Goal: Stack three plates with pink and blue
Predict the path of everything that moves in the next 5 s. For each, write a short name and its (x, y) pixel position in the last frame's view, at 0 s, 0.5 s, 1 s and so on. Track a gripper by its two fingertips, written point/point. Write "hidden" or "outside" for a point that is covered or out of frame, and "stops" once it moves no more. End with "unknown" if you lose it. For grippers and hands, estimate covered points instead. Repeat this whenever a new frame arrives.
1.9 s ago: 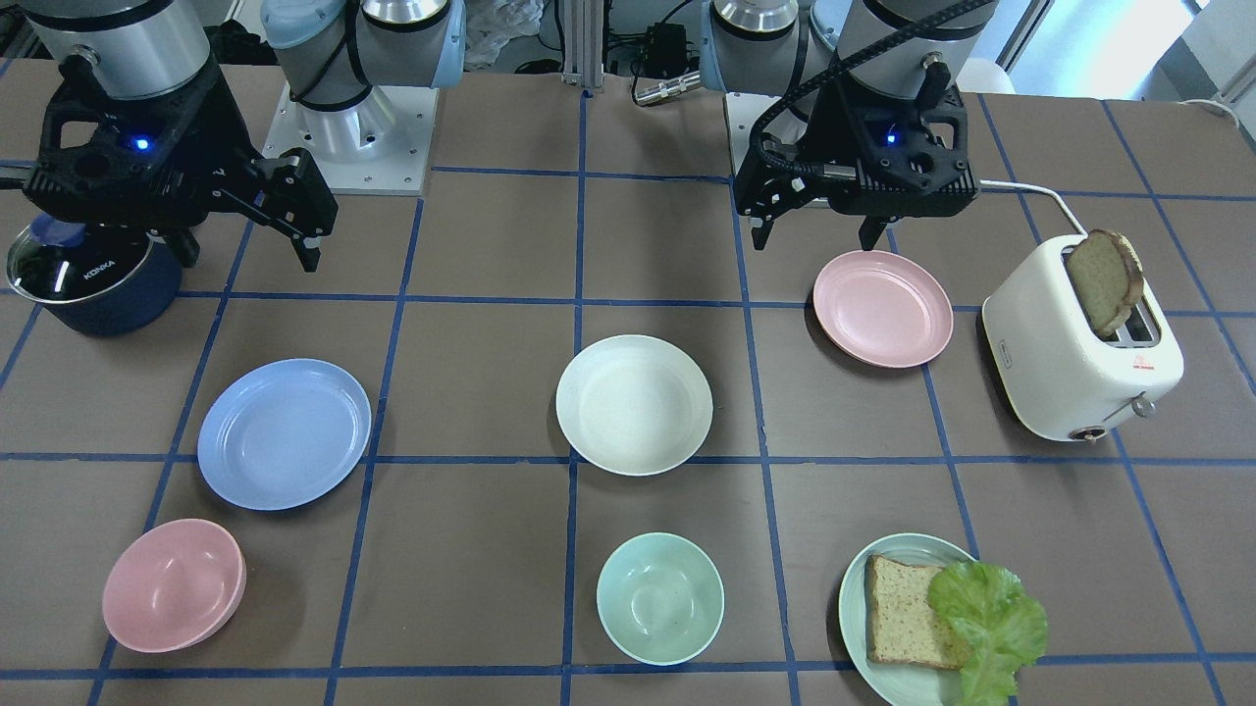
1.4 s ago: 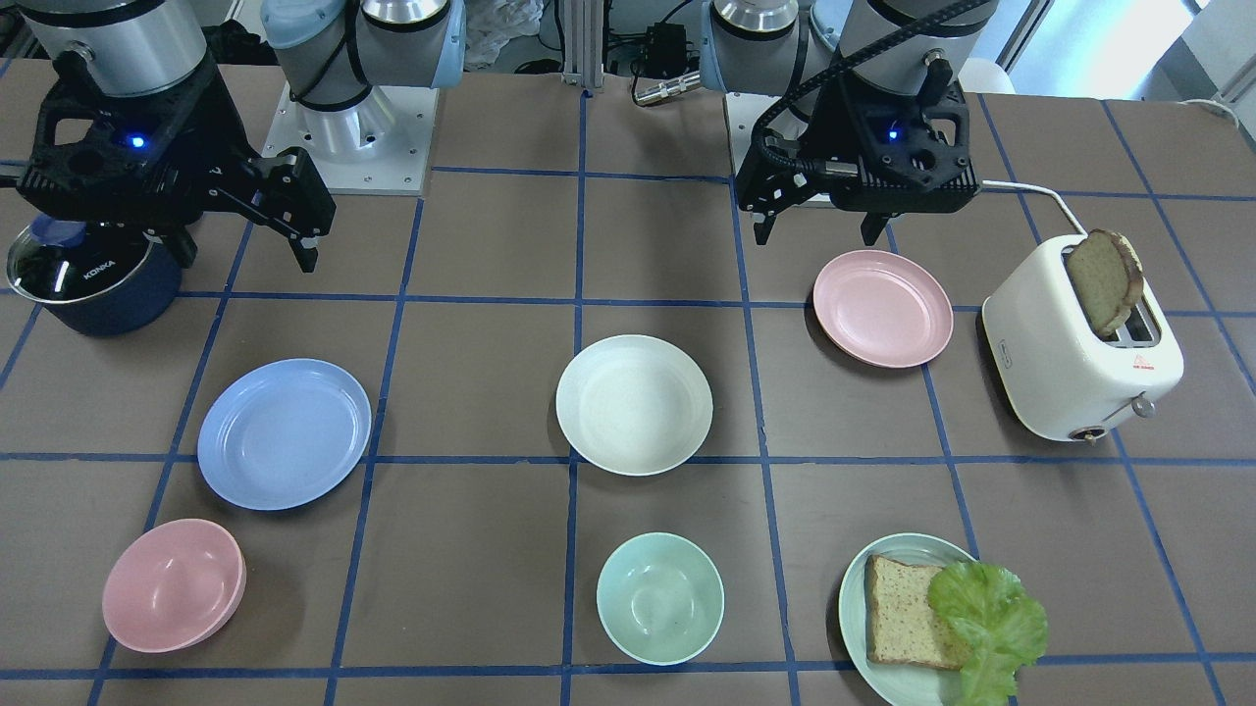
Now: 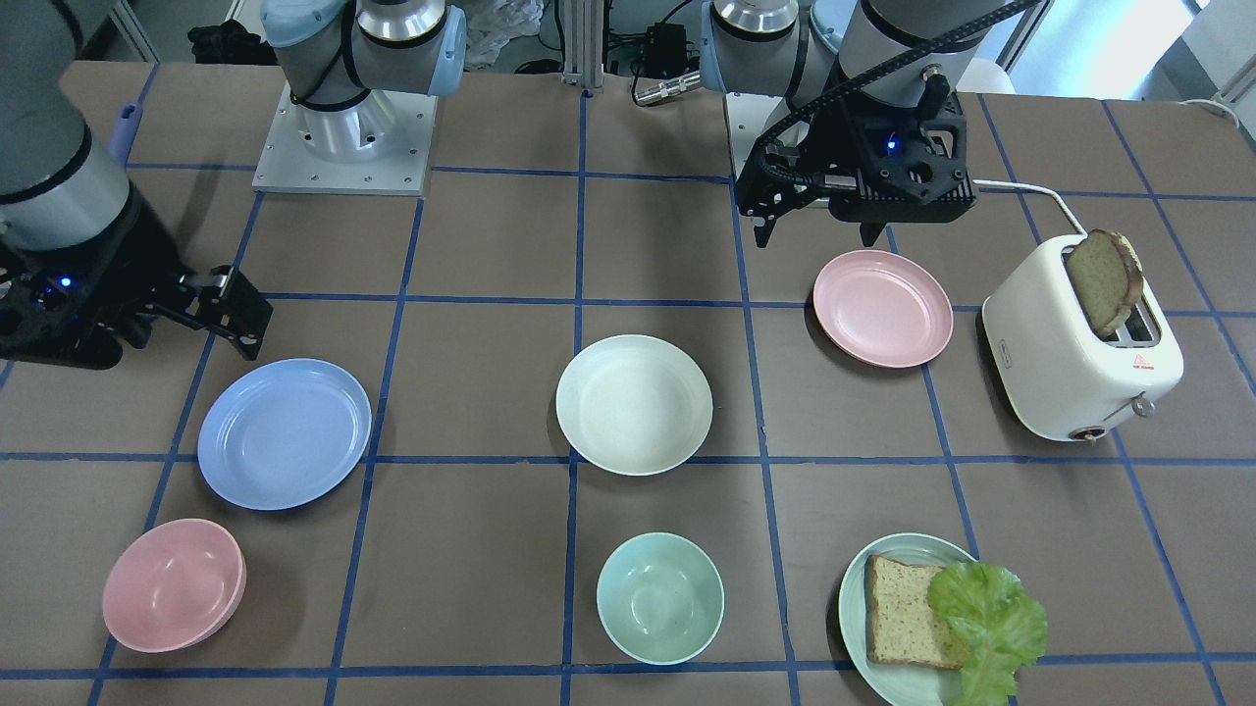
blue plate: (285, 433) (285, 433) (285, 433) (285, 433) (285, 433) (285, 433) (285, 433) (303, 436) (319, 435) (322, 429) (322, 423)
robot's left gripper: (861, 239)/(765, 240) (862, 241)/(766, 242) (863, 236)/(767, 238) (865, 227)/(769, 228) (852, 235)/(764, 238) (831, 273)/(757, 279) (834, 298)/(768, 305) (836, 306)/(776, 310) (828, 309)/(776, 312) (816, 312)/(809, 312) (819, 324)/(813, 324)
robot's right gripper: (253, 350)/(152, 339) (224, 396)/(137, 381) (239, 420)/(159, 408) (239, 423)/(165, 412) (242, 431)/(169, 420) (253, 435)/(182, 424) (259, 434)/(191, 423) (254, 429)/(231, 426) (247, 425)/(244, 424) (250, 417)/(246, 416) (246, 406)/(243, 405)

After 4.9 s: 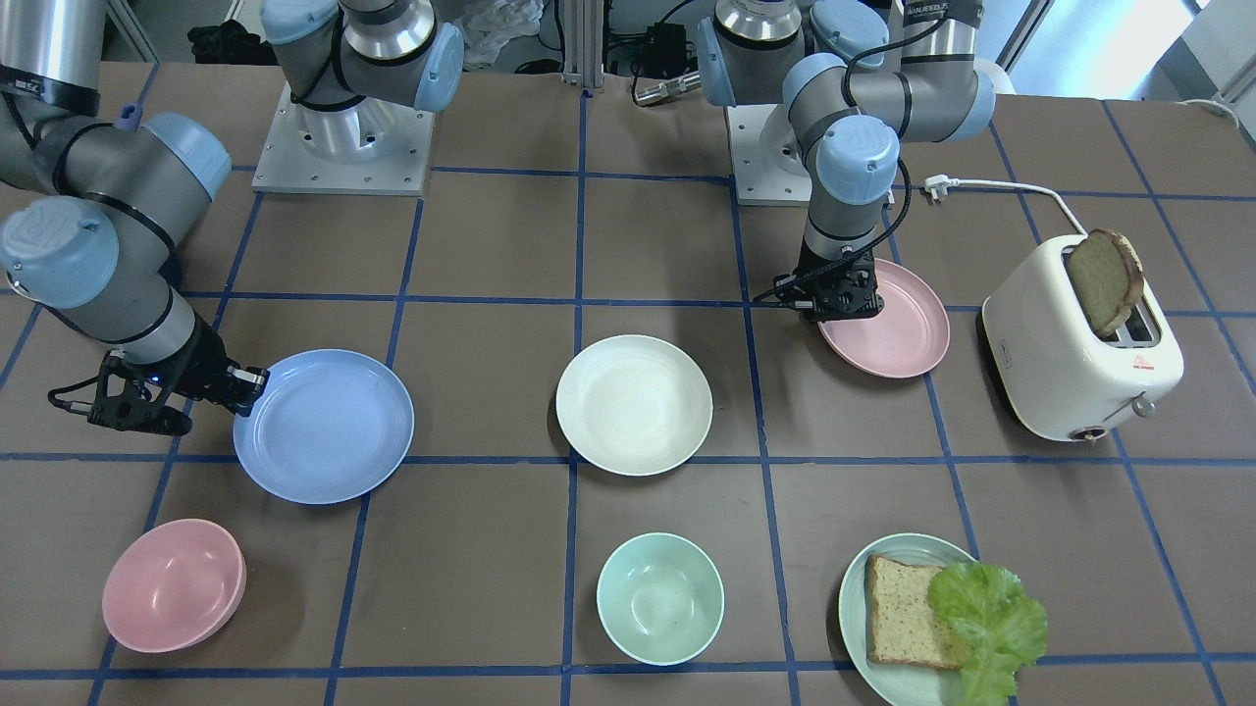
blue plate: (324, 426) (318, 417) (311, 408) (308, 404) (307, 404) (323, 403) (384, 402) (445, 400) (512, 396) (592, 389) (607, 393)
pink plate: (883, 318) (828, 340) (773, 362) (724, 376) (681, 383) (649, 390) (646, 394) (644, 399) (642, 402) (642, 402) hidden
robot's left gripper: (818, 317)/(812, 318) (802, 340)/(799, 340) (728, 354)/(724, 354) (632, 378)/(628, 378) (588, 387)/(585, 388) (588, 389)/(570, 391) (628, 370)/(553, 376) (723, 323)/(640, 324) (782, 290)/(693, 292) (804, 275)/(713, 278) (809, 274)/(718, 278)
robot's right gripper: (248, 409)/(245, 408) (239, 397)/(236, 397) (230, 390)/(227, 390) (225, 387)/(222, 386) (226, 386)/(222, 386) (224, 385)/(221, 385) (227, 379)/(224, 379) (313, 364)/(310, 364) (440, 368)/(437, 367) (519, 364)/(516, 363) (545, 381)/(542, 381)

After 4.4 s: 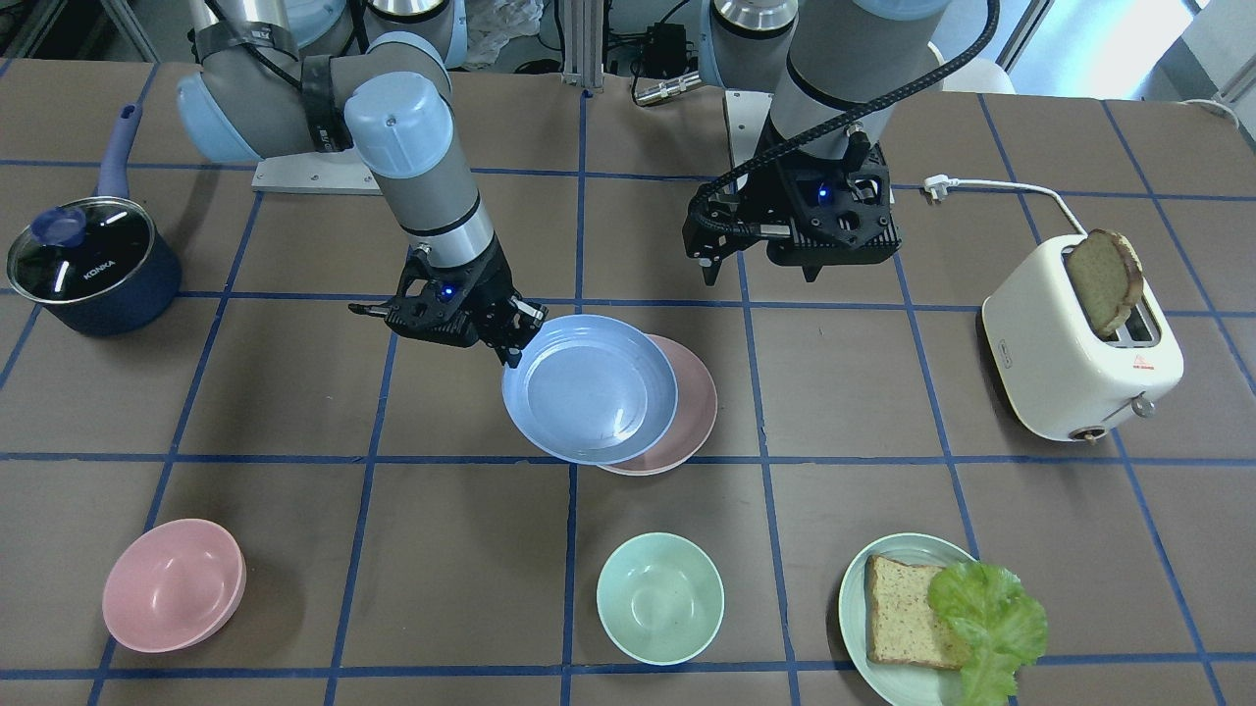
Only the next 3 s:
blue plate: (591, 388) (605, 393) (620, 397) (635, 402) stops
robot's right gripper: (514, 362)/(511, 361) (543, 379)/(540, 379) (563, 384)/(560, 383) (562, 379)/(559, 379) (569, 385)/(542, 382) (524, 411)/(456, 407) (410, 409)/(324, 404)

